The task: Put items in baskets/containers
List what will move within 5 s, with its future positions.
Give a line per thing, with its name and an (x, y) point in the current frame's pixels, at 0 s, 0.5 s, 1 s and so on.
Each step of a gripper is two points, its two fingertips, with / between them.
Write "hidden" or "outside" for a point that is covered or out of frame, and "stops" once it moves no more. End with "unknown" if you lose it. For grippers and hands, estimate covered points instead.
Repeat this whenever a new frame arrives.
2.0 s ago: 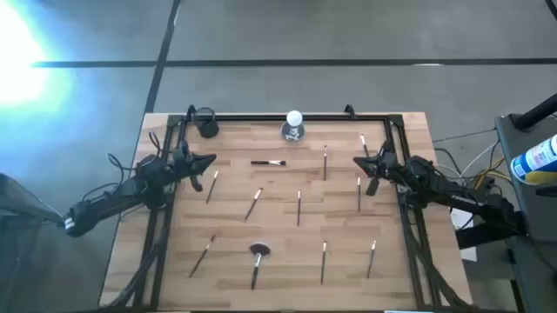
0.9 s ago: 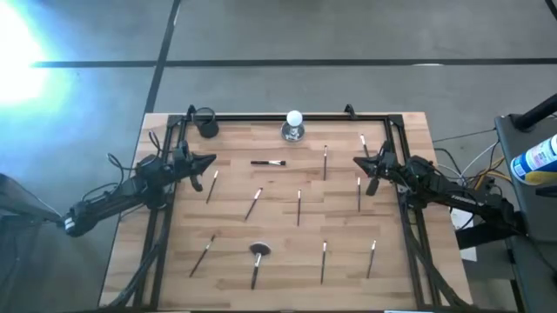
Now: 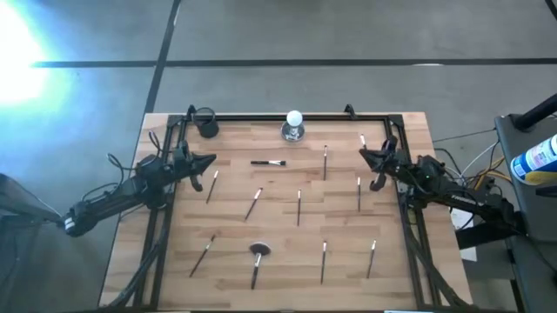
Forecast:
thin black makeup brush: (325, 163) (325, 163) (325, 163) (325, 163) (321, 160) (317, 158) (309, 157) (283, 162) (270, 163) (269, 161) hidden
robot's left gripper: (217, 158)/(217, 158) (216, 156)/(216, 156) (218, 158)/(218, 158) (221, 161)/(221, 161) (222, 163)/(222, 163) (224, 164)/(224, 164) (229, 162)/(230, 165) (247, 159)/(248, 164) (261, 152)/(261, 158) (274, 153)/(273, 159) (262, 145)/(262, 145)
robot's right gripper: (360, 150)/(360, 150) (357, 145)/(357, 145) (332, 147)/(332, 147) (323, 146)/(328, 145) (322, 149)/(325, 148) (320, 144)/(320, 144) (299, 142)/(299, 142) (275, 150)/(275, 150) (266, 151)/(266, 151) (266, 149)/(266, 149) (268, 147)/(267, 143)

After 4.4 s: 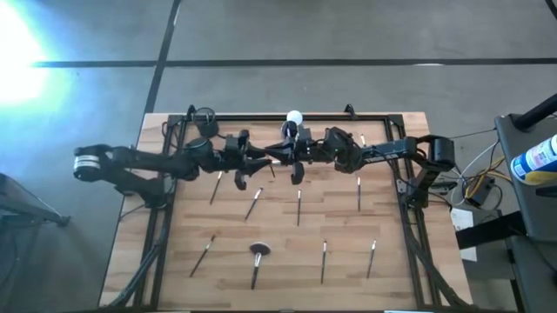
thin black makeup brush: (269, 161) hidden hidden hidden hidden hidden hidden hidden hidden (207, 118) (207, 118)
robot's left gripper: (272, 153)/(272, 159) (266, 151)/(266, 151) (236, 108)/(236, 109) (201, 92)/(202, 93) (205, 96)/(206, 96) (207, 100)/(208, 100) (207, 104)/(209, 104) (207, 100)/(209, 100) (236, 133)/(236, 133) (236, 165)/(236, 165) (223, 170)/(227, 172)
robot's right gripper: (266, 149)/(266, 149) (266, 148)/(266, 145) (271, 150)/(271, 149) (275, 152)/(275, 152) (275, 152)/(275, 152) (275, 152)/(275, 152) (275, 152)/(275, 152) (281, 154)/(281, 154) (297, 168)/(297, 168) (309, 173)/(309, 173) (311, 175)/(311, 175)

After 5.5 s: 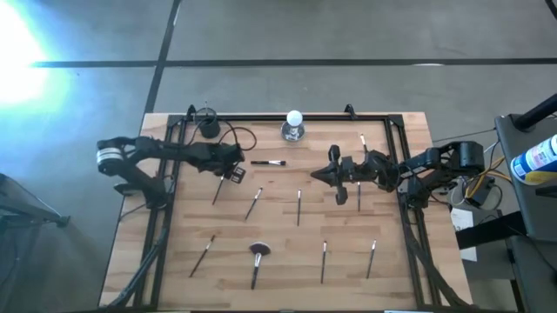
thin black makeup brush: (219, 189) (219, 189) (224, 169) (221, 144) hidden hidden hidden hidden (206, 125) stops
robot's left gripper: (225, 169)/(230, 171) (224, 173)/(226, 174) (225, 160)/(225, 160) (225, 130)/(225, 130) (202, 97)/(202, 97) (199, 94)/(199, 94) (204, 107)/(204, 107) (205, 107)/(207, 107) (244, 145)/(244, 145) (248, 161)/(248, 161) (250, 164)/(250, 164)
robot's right gripper: (311, 175)/(311, 175) (311, 175)/(311, 175) (311, 175)/(311, 175) (311, 175)/(311, 175) (311, 175)/(311, 175) (311, 175)/(311, 175) (311, 175)/(311, 175) (310, 175)/(310, 175) (313, 169)/(313, 169) (351, 183)/(351, 183) (361, 180)/(365, 180)

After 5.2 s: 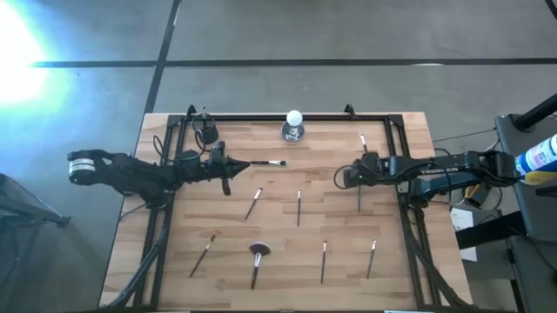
thin black makeup brush: (359, 194) (362, 193) (347, 188) (319, 178) (288, 167) (271, 166) (266, 160) hidden hidden hidden hidden
robot's left gripper: (250, 164)/(250, 164) (251, 163)/(251, 163) (252, 163)/(252, 164) (260, 164)/(260, 168) (267, 161)/(267, 166) (271, 160)/(270, 165) (269, 158)/(269, 158) (254, 124)/(254, 125) (214, 96)/(215, 96) (207, 101)/(208, 101) (206, 114)/(209, 114)
robot's right gripper: (358, 178)/(361, 178) (357, 181)/(358, 180) (341, 174)/(341, 174) (306, 156)/(306, 156) (284, 156)/(284, 156) (269, 156)/(269, 156) (269, 157)/(269, 155) (290, 155)/(290, 154) (304, 155)/(304, 155) stops

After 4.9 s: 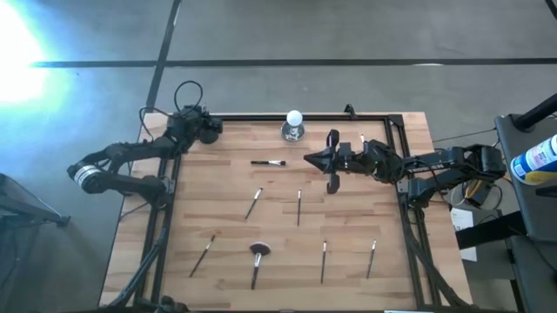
long brown-tipped makeup brush: (203, 256) (203, 256) (203, 256) (203, 256) (203, 256) (203, 256) (203, 256) (213, 249) (230, 220) (229, 175) (221, 143)
robot's left gripper: (207, 113)/(208, 113) (205, 115)/(210, 116) (224, 133)/(224, 133) (232, 184)/(232, 184) (218, 222)/(220, 223) (212, 239)/(218, 242) (206, 249)/(210, 250) (214, 241)/(214, 241) (233, 210)/(233, 210) (232, 161)/(232, 161) (217, 109)/(218, 109)
robot's right gripper: (304, 157)/(304, 157) (304, 160)/(304, 160) (317, 170)/(317, 170) (324, 173)/(324, 173) stops

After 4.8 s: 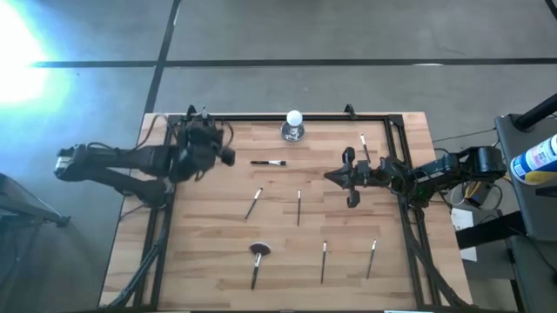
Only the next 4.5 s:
long brown-tipped makeup brush: (221, 143) hidden hidden hidden hidden (205, 122) stops
silver-banded makeup brush: (253, 203) (253, 203) (253, 203) (253, 203) (253, 203) (253, 203) (253, 203) (253, 203) (254, 203) (248, 191)
robot's left gripper: (221, 128)/(221, 128) (208, 94)/(208, 95) (197, 106)/(198, 106) (201, 118)/(202, 118) (200, 114)/(203, 114) (228, 128)/(229, 128) (252, 168)/(252, 168) (257, 188)/(260, 192) (257, 189)/(262, 192) (257, 182)/(257, 183)
robot's right gripper: (324, 175)/(324, 175) (324, 175)/(324, 175) (324, 175)/(324, 175) (324, 175)/(324, 175) (324, 175)/(324, 175) (323, 173)/(323, 173) (313, 174)/(313, 174) stops

